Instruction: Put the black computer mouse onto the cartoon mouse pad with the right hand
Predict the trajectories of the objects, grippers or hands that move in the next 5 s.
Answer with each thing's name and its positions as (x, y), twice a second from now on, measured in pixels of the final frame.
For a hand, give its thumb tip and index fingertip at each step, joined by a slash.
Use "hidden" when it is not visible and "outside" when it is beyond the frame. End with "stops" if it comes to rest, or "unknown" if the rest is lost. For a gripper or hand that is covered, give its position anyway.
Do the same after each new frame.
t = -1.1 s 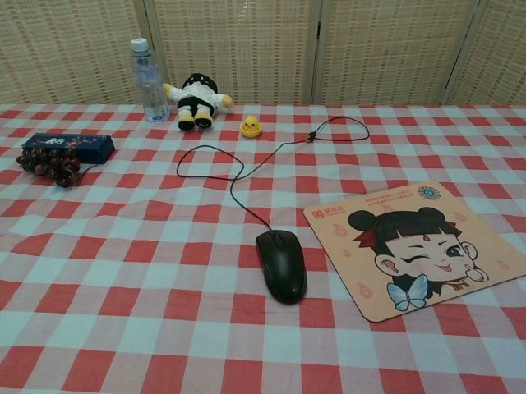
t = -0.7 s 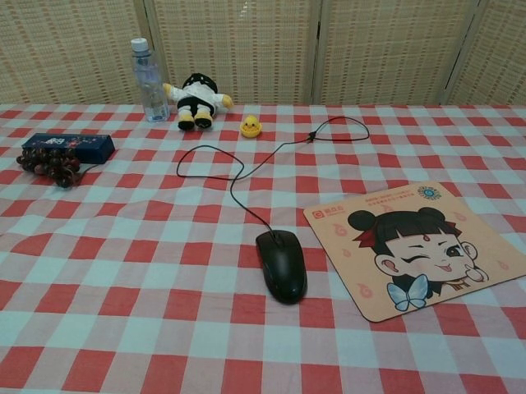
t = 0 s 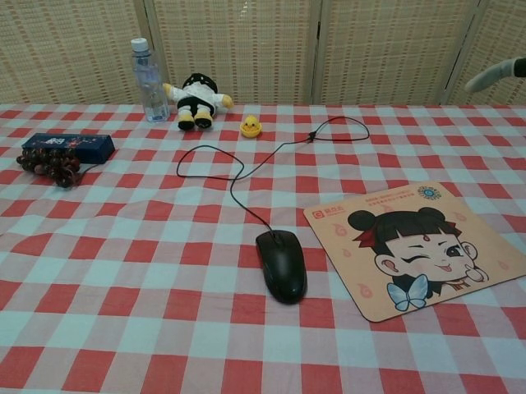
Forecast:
black computer mouse: (282, 266) (282, 266) (282, 266) (282, 266) (282, 266) (282, 266) (282, 266) (282, 266) (282, 265) (283, 261) (308, 250)
silver robot hand: (524, 151)/(467, 89) (450, 183)/(377, 129) (399, 208)/(328, 171) (364, 224)/(294, 194) (344, 237)/(272, 212) (325, 246)/(252, 226) (310, 255)/(235, 240) (308, 261)/(236, 248) (307, 264)/(244, 254) (305, 262)/(253, 250) (331, 249)/(277, 242)

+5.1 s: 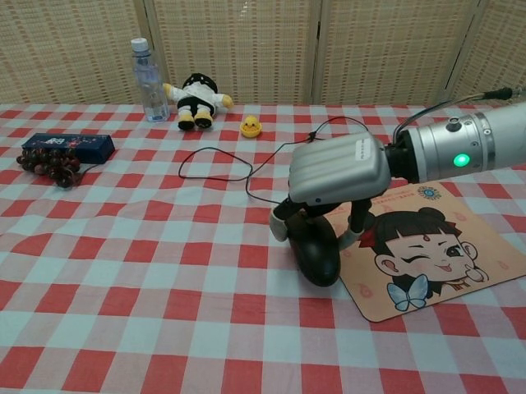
black computer mouse: (314, 248) (350, 238) (384, 227) (399, 232) (412, 237) stops
silver robot hand: (338, 246)/(283, 240) (373, 236)/(319, 229) (407, 225)/(353, 218) (423, 229)/(368, 223) (436, 233)/(381, 227) (437, 226)/(356, 209) (444, 214)/(355, 189) (484, 206)/(415, 176) (523, 201)/(474, 167) outside outside

